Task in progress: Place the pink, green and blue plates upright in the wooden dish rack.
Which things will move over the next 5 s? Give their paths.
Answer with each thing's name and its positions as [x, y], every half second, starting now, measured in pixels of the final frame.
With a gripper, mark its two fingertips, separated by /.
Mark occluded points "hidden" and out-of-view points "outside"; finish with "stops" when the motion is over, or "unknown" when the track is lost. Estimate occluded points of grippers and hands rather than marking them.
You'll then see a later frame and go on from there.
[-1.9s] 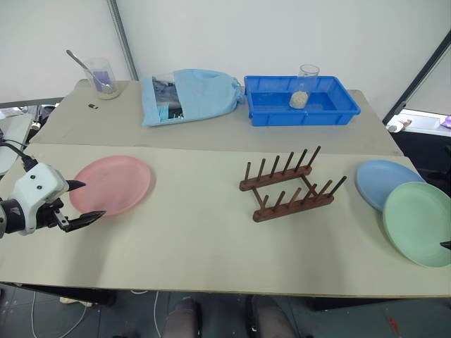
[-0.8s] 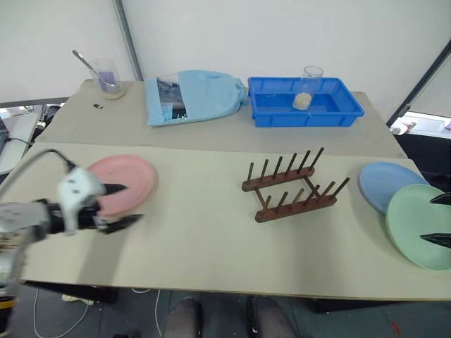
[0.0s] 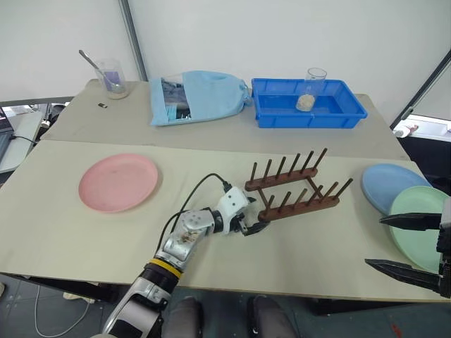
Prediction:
wooden dish rack: [296, 188] [302, 191] [316, 204] [315, 202] [316, 199] [315, 185] [314, 178] [313, 176] [314, 177] [316, 177] [318, 178]
pink plate: [118, 183] [121, 182] [121, 182] [117, 184] [123, 182] [123, 182] [123, 182] [119, 184] [119, 184] [121, 182] [176, 164]
left gripper: [256, 200]/[271, 222] [270, 212]/[273, 222] [272, 215]/[271, 230] [256, 207]/[257, 234] [279, 212]/[281, 224] [278, 198]/[280, 204] [279, 191]/[281, 196] [211, 180]/[230, 198] [108, 185]/[118, 202] [99, 197]/[101, 204] [148, 172]/[150, 177]
right gripper: [378, 221]/[364, 261] [379, 231]/[363, 271] [381, 254]/[363, 294] [366, 245]/[350, 278] [341, 222]/[334, 233] [334, 208]/[331, 214] [335, 200]/[331, 206] [310, 205]/[305, 220] [277, 194]/[274, 220] [266, 185]/[264, 213] [232, 167]/[227, 196]

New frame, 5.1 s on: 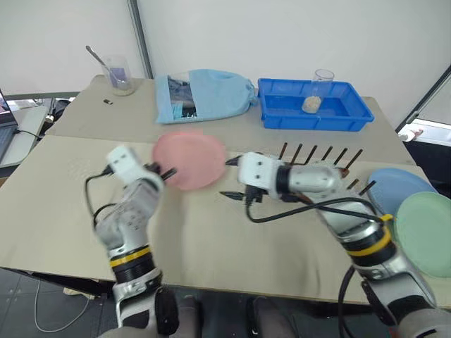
wooden dish rack: [319, 178] [312, 175] [308, 173] [317, 177] [311, 174] [310, 173] [311, 173] [314, 174] [315, 175] [311, 173] [311, 173]
pink plate: [190, 160] [207, 145] [210, 132] [295, 56] [365, 110] [377, 134] [371, 142] [368, 154] [369, 157] [362, 154] [362, 154]
green plate: [438, 235] [428, 229] [423, 225] [435, 232] [428, 228] [427, 227] [428, 227] [433, 231] [435, 233] [428, 226] [429, 210]
blue plate: [406, 197] [398, 192] [393, 189] [405, 195] [397, 191] [396, 190] [397, 191] [402, 193] [405, 194] [400, 189] [404, 186]
left gripper: [159, 165]/[161, 170] [175, 149]/[176, 154] [146, 157]/[156, 158] [199, 162]/[211, 184] [243, 174]/[245, 204] [254, 177]/[255, 209] [255, 177]/[255, 210] [257, 184]/[256, 217] [265, 200]/[262, 234] [277, 214]/[270, 249] [278, 211]/[271, 246]
right gripper: [224, 163]/[218, 192] [221, 170]/[220, 179] [216, 161]/[215, 165] [289, 91]/[290, 97] [368, 125]/[371, 125] [384, 141]/[388, 139] [380, 142]/[384, 140] [377, 139]/[381, 137] outside [395, 218]/[370, 227] [390, 210]/[377, 218]

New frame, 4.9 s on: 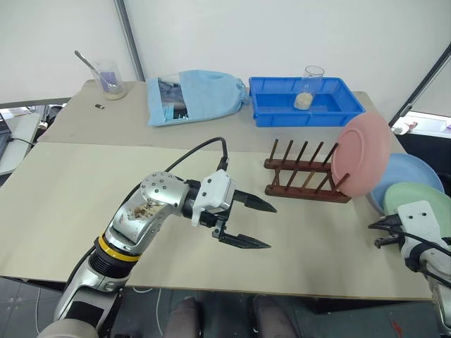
green plate: [424, 222] [447, 161] [403, 145] [358, 129] [336, 131] [334, 140] [331, 150] stops
blue plate: [405, 185] [404, 190] [404, 190] [404, 190] [406, 190] [407, 191] [407, 191] [410, 193] [409, 192] [409, 191] [418, 182]
left gripper: [278, 211]/[271, 246] [277, 208]/[271, 242] [264, 199]/[262, 232] [252, 190]/[252, 221] [247, 186]/[248, 216] [247, 185]/[249, 215] [247, 183]/[249, 213] [252, 188]/[252, 224] [260, 198]/[257, 241] [264, 205]/[260, 249] [261, 200]/[260, 244]
right gripper: [384, 218]/[369, 226] [416, 180]/[409, 184] [388, 150]/[386, 152] [360, 121]/[362, 121] [346, 111]/[350, 109] [343, 109]/[349, 107] [340, 106]/[348, 105] [393, 143]/[379, 156] [426, 194]/[395, 216] [397, 201]/[376, 213] [399, 192]/[389, 200]

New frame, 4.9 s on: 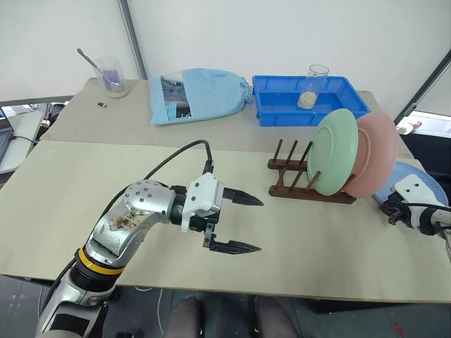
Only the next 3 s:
blue plate: [409, 191] [450, 148] [350, 105] [305, 112] [300, 131] [301, 141] [304, 149]
left gripper: [264, 204]/[261, 249] [250, 183]/[255, 223] [237, 179]/[243, 217] [232, 177]/[238, 213] [228, 168]/[236, 204] [220, 163]/[230, 198] [202, 168]/[214, 199]
right gripper: [390, 199]/[379, 207] [436, 165]/[430, 170] [349, 110]/[350, 111] [308, 110]/[313, 108] [302, 123]/[307, 122] [313, 113]/[329, 109] [333, 142]/[360, 119]

